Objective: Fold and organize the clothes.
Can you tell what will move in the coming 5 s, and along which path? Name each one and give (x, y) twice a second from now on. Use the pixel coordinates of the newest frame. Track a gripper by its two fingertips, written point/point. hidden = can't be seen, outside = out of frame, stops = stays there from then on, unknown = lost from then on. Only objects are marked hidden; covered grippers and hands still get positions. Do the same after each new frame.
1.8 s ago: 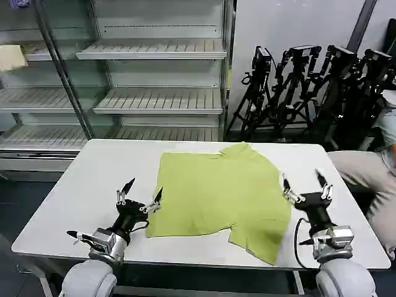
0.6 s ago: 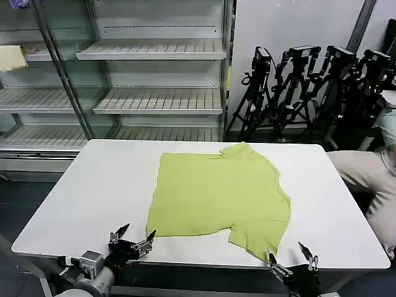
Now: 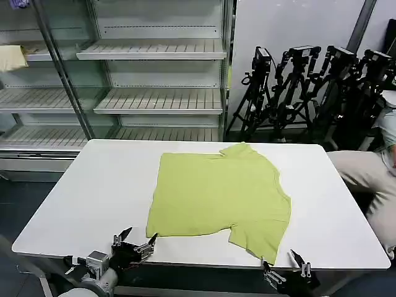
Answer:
lime green T-shirt: (220, 196) (220, 196) (219, 194) (219, 188) (218, 182) stops
robot's left gripper: (145, 232)/(145, 232) (149, 234)/(149, 235) (155, 223)/(155, 223) (159, 199)/(160, 200) (164, 188)/(164, 188) (161, 186)/(161, 187) (157, 190)/(158, 190) (143, 182)/(162, 186) (144, 194)/(164, 198) (158, 200)/(158, 200) (159, 202)/(159, 202)
robot's right gripper: (272, 253)/(272, 253) (266, 254)/(266, 254) (270, 226)/(270, 226) (266, 194)/(266, 194) (262, 180)/(262, 180) (263, 178)/(263, 178) (261, 178)/(262, 178) (253, 172)/(273, 169) (264, 190)/(286, 187) (278, 201)/(278, 201) (277, 205)/(277, 205)

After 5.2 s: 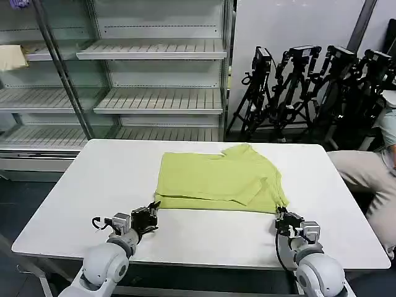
lime green T-shirt: (220, 181) (215, 194) (211, 207) stops
robot's left gripper: (158, 203)/(158, 203) (146, 223)/(147, 223) (124, 224)/(147, 229) (133, 190)/(155, 195) (145, 170)/(165, 174) (144, 168)/(162, 172) (143, 169)/(160, 173) (151, 171)/(151, 171) (153, 173)/(153, 173) (153, 170)/(153, 170) (150, 173)/(150, 173)
robot's right gripper: (277, 208)/(277, 208) (276, 224)/(276, 224) (270, 220)/(296, 216) (255, 179)/(278, 176) (245, 159)/(265, 157) (242, 155)/(260, 154) (238, 158)/(255, 157) (243, 159)/(243, 159) (242, 161)/(242, 161) (240, 159)/(240, 159) (243, 153)/(243, 153)

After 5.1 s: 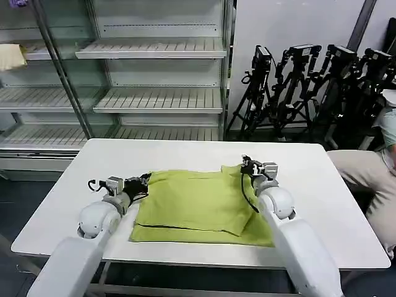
lime green T-shirt: (209, 207) (209, 211) (209, 217) (209, 218) (209, 218) (209, 218) (209, 218) (209, 218) (209, 218) (209, 218) (187, 216)
robot's left gripper: (150, 174)/(150, 175) (146, 182)/(147, 182) (147, 193)/(148, 193) (147, 196)/(147, 196) (135, 199)/(155, 205) (134, 198)/(155, 204) (135, 205)/(156, 207) (136, 210)/(157, 210) (148, 213)/(149, 213) (151, 212)/(151, 212) (115, 202)/(115, 202)
robot's right gripper: (244, 154)/(244, 154) (247, 167)/(247, 167) (252, 178)/(252, 178) (256, 185)/(256, 185) (252, 193)/(258, 192) (254, 192)/(276, 187) (261, 192)/(284, 188) stops

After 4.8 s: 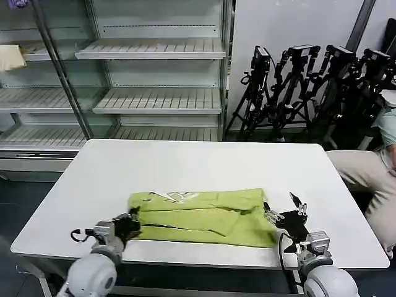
lime green T-shirt: (200, 218) (167, 214) (152, 212) (165, 212) (175, 212) (176, 212) (175, 214) (175, 214) (175, 214) (174, 213) (170, 212)
robot's left gripper: (137, 207)/(137, 207) (83, 192)/(84, 192) (115, 183)/(115, 183) (164, 191)/(164, 191) (184, 193)/(185, 193) (182, 189)/(203, 197) (177, 180)/(198, 186) (145, 191)/(166, 193) (139, 201)/(156, 202) (151, 206)/(152, 206) (147, 205)/(147, 205)
robot's right gripper: (263, 195)/(286, 190) (264, 194)/(287, 189) (272, 193)/(296, 189) (280, 194)/(305, 191) (278, 194)/(303, 191) stops

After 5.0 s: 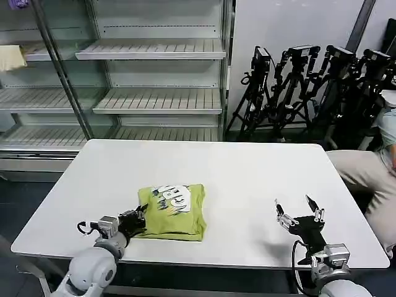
lime green T-shirt: (170, 212) (115, 203) (98, 200) (147, 217) (150, 213) (159, 212) (148, 200) (90, 187) (100, 205) (138, 211) (158, 205)
robot's left gripper: (147, 205)/(147, 205) (76, 187)/(76, 187) (108, 185)/(108, 185) (173, 214)/(173, 214) (162, 198)/(162, 198) (183, 204)/(183, 204) (144, 182)/(144, 182) (79, 165)/(79, 165) (113, 191)/(113, 192) (165, 207)/(165, 207) (185, 189)/(186, 189)
robot's right gripper: (276, 196)/(301, 192) (272, 195)/(298, 191) (277, 196)/(303, 192) (284, 196)/(311, 192) (284, 195)/(311, 192) (290, 194)/(317, 191) (287, 192)/(314, 188) (291, 194)/(318, 190) (294, 194)/(321, 191) (298, 190)/(326, 187) (298, 176)/(326, 172)

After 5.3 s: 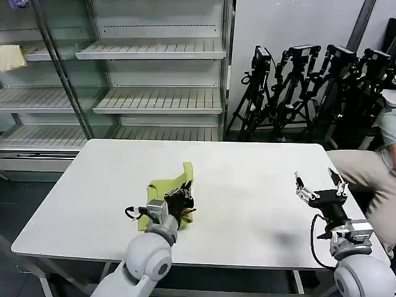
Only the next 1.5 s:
lime green T-shirt: (167, 201) (184, 204) stops
robot's left gripper: (178, 181)/(201, 183) (182, 171)/(204, 171) (128, 156)/(150, 161) (115, 153)/(138, 162)
robot's right gripper: (296, 169)/(324, 165) (295, 162)/(322, 158) (289, 156)/(315, 153) (272, 156)/(297, 152)

